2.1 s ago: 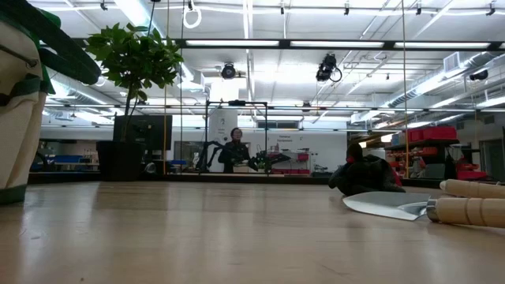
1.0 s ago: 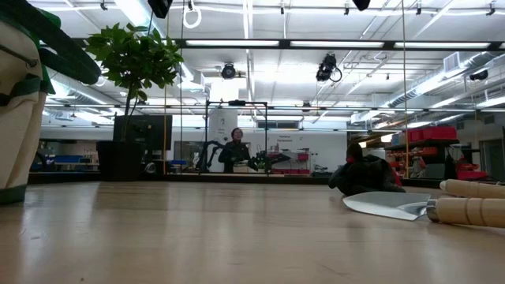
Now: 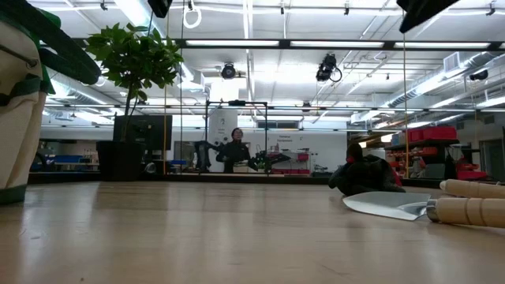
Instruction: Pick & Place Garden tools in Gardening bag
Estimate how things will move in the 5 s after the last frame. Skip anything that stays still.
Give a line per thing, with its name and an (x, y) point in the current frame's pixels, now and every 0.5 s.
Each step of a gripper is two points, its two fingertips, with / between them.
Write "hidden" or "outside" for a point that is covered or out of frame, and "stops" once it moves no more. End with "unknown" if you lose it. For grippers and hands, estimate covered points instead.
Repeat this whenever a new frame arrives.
hand rake with wooden handle: hidden hidden hidden hidden hidden hidden hidden hidden (450, 183) (419, 152) (368, 100)
robot's right gripper: (415, 25)/(403, 32) (434, 49)/(418, 54) (450, 106)/(432, 106) (467, 135)/(446, 135) (481, 162)/(455, 159) (481, 180)/(454, 177) (473, 192)/(447, 188) (470, 196)/(450, 193) (469, 196)/(459, 195) (431, 169)/(423, 168) (373, 110)/(368, 110)

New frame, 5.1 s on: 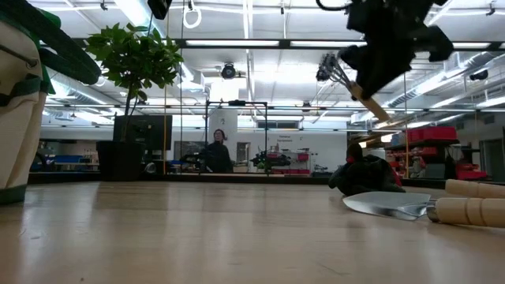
hand rake with wooden handle: (357, 89) (328, 41) (312, 9) (308, 2) hidden hidden hidden hidden hidden hidden hidden
robot's right gripper: (365, 100)/(360, 100) (328, 44)/(325, 45) outside/(307, 3) outside outside outside outside outside outside outside outside

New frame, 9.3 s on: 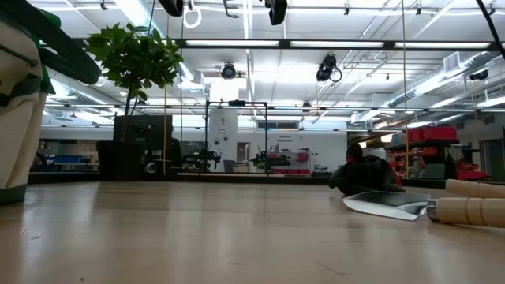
hand rake with wooden handle: (230, 5) (230, 5) (230, 5) (230, 4) (229, 3) (228, 4) (228, 4) (222, 5) (206, 7) (189, 9) hidden

